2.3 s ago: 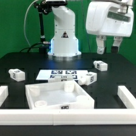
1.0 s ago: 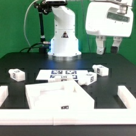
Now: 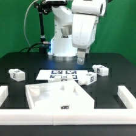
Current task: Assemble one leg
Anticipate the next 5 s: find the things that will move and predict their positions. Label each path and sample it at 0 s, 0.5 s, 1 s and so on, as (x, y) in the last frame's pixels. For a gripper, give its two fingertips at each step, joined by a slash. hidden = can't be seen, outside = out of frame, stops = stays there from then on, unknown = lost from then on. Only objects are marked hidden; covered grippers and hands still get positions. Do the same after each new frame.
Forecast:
white square tabletop: (59, 98) (59, 98) (59, 98) (62, 98) (68, 99) (80, 100) (96, 100) (99, 100) stops
gripper: (81, 64)/(84, 60) (50, 80)/(52, 73) (44, 91)/(47, 82) (46, 90)/(47, 85) (48, 88)/(48, 87) (70, 88)/(70, 87) (85, 88)/(85, 87) (85, 90)/(84, 86) (84, 84)/(86, 76) (85, 77)/(90, 70) (89, 76)/(87, 70)

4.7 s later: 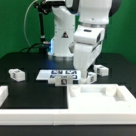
white table leg: (88, 79) (88, 79) (88, 79) (88, 79) (88, 79) (88, 79) (88, 79) (88, 79) (88, 79) (85, 78) (85, 77)
gripper: (85, 78)/(90, 70) (89, 76)/(88, 70) (92, 76)/(90, 70) (92, 76)/(90, 70) (94, 78)/(90, 73) (95, 78)/(90, 73) (95, 78)/(90, 73) (98, 74)/(93, 70) (92, 79)/(88, 73) (91, 80)/(88, 75) (91, 79)/(89, 76)

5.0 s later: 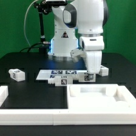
white table leg: (85, 77) (94, 77) (96, 77) (98, 78) (99, 78) (98, 78) (98, 78) (98, 78) (100, 77) (101, 75) (105, 72)
gripper: (91, 79)/(89, 76) (97, 79)/(100, 76) (96, 79)/(101, 77) (96, 80)/(103, 79) (92, 79)/(108, 77) (92, 77)/(110, 74) (92, 79)/(110, 78) (91, 79)/(109, 78) (91, 79)/(108, 79) (96, 79)/(104, 79) (103, 69)/(112, 68)

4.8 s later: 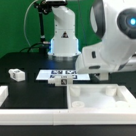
white table leg: (102, 74) (110, 69) (117, 66) (121, 67) (122, 70) (125, 77) (126, 85) (125, 89) (125, 92) stops
gripper: (99, 75)/(107, 74) (105, 70)/(114, 69) (111, 62)/(120, 60) (116, 64)/(125, 62) (117, 63)/(128, 62) (118, 67)/(128, 66) (122, 79)/(132, 78) (119, 82)/(129, 81) (119, 85)/(129, 84) (115, 86)/(134, 83) (118, 89)/outside

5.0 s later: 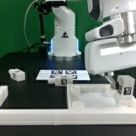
white table leg: (125, 92) (125, 92) (123, 92) (122, 92) (123, 92) (125, 92) (124, 92) (122, 92) (122, 92) (124, 92) (124, 92)
gripper: (118, 89)/outside (112, 92)/(135, 87) (118, 90)/(129, 89) (115, 90)/(126, 91) (114, 89)/(124, 91) (117, 86)/outside (106, 92)/(131, 88) (111, 91)/(127, 89) (116, 90)/(127, 91) (122, 89)/(129, 92) (112, 87)/outside

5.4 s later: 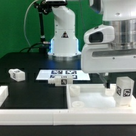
gripper: (110, 88)/outside (115, 88)/(130, 87) (118, 86)/(130, 88) (120, 87)/(128, 90) (109, 85)/(134, 87) (113, 89)/outside (120, 90)/(133, 88) (119, 89)/(131, 91) (121, 88)/(130, 91) (111, 88)/outside (108, 90)/(133, 88)

